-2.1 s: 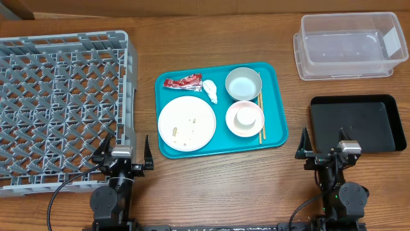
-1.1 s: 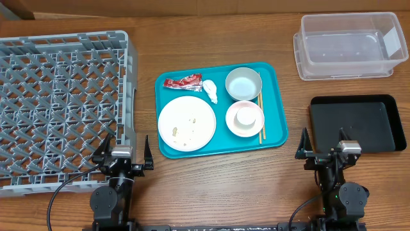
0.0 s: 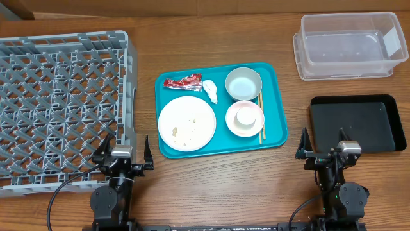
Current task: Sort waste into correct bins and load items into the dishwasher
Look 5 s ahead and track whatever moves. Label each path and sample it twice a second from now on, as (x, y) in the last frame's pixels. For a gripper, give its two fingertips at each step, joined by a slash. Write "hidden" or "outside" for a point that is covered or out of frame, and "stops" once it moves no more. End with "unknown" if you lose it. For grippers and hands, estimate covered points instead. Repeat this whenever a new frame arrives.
robot's left gripper: (111, 135)/(146, 136) (111, 135)/(146, 136) (113, 134)/(148, 137) (160, 138)/(179, 163) (178, 161)/(181, 193) (172, 132)/(185, 165) (165, 103)/(180, 138) (100, 96)/(142, 95) (207, 99)/(240, 118) (235, 111)/(262, 121) (234, 111)/(258, 121)

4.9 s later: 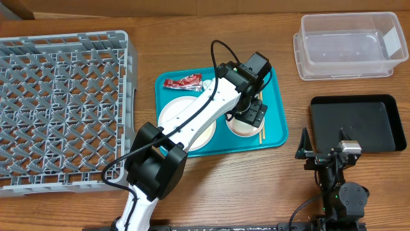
white cup: hidden hidden hidden hidden hidden hidden hidden hidden hidden (121, 56) (79, 61)
robot's left gripper: (232, 112)/(257, 121) (235, 115)/(259, 124) (235, 112)/(258, 121) (236, 113)/(259, 121) (235, 114)/(258, 122) (236, 114)/(258, 122) (236, 114)/(257, 121) (237, 117)/(253, 123) (230, 100)/(248, 104) (142, 52)/(162, 50) (53, 56)/(71, 47)

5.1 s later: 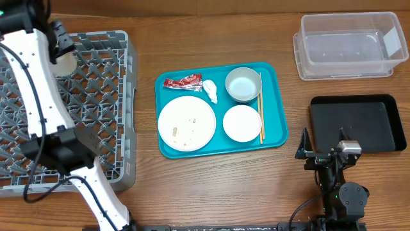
white cup: (65, 62) (66, 79) hidden hidden (67, 82) stops
pink bowl: (242, 123) (242, 123) (242, 123) (242, 123) (242, 123) (242, 123) hidden (242, 123) (242, 123) hidden (234, 89)
robot's left gripper: (49, 62)/(67, 52) (48, 81)/(75, 64) (37, 59)/(66, 37) (152, 51)/(183, 45) (220, 112)/(248, 123) (240, 130)/(258, 139) (242, 136)/(258, 148) (246, 128)/(259, 140) (246, 134)/(254, 142) (253, 134)/(253, 134) (264, 109)/(264, 109)

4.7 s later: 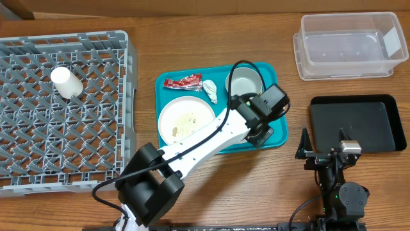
pink bowl: hidden (234, 89) (125, 72) (82, 74) (85, 88) (86, 99) (74, 99) (67, 105) (65, 118) (65, 124) (65, 124)
robot's left gripper: (254, 131)/(254, 131) (239, 81)/(240, 81) (109, 45)/(109, 45) (77, 62)/(77, 62) (79, 80)/(79, 80) (76, 87)/(76, 87) (59, 94)/(59, 94) (55, 100)/(54, 98) (23, 119)/(22, 104) (52, 87)/(54, 83) (154, 71)/(166, 70)

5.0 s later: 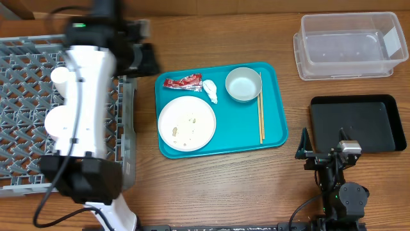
grey bowl: (243, 84) hidden hidden hidden hidden (222, 58) (179, 56) (108, 66) (37, 77) (23, 73) (25, 70)
robot's left gripper: (154, 71)/(166, 70) (216, 76)/(240, 86) (241, 85)/(256, 98) (246, 92)/(259, 105) (247, 102)/(251, 107) (250, 85)/(251, 85) (167, 26)/(167, 26) (70, 44)/(70, 44) (22, 65)/(22, 65) (20, 59)/(20, 59) (20, 65)/(20, 65)

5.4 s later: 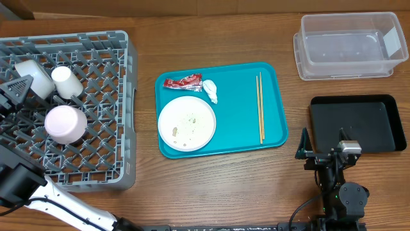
grey bowl: (35, 78) (35, 85) (33, 101) (32, 110) stops
robot's left gripper: (32, 76)/(32, 76) (30, 87)/(28, 84) outside/(5, 97) (3, 86)/(7, 81) (91, 40)/(103, 35) (191, 46)/(218, 50) (198, 70)/(218, 72) (182, 70)/(197, 69) (204, 68)/(235, 67) (256, 98)/(283, 104) (256, 105)/(270, 104)

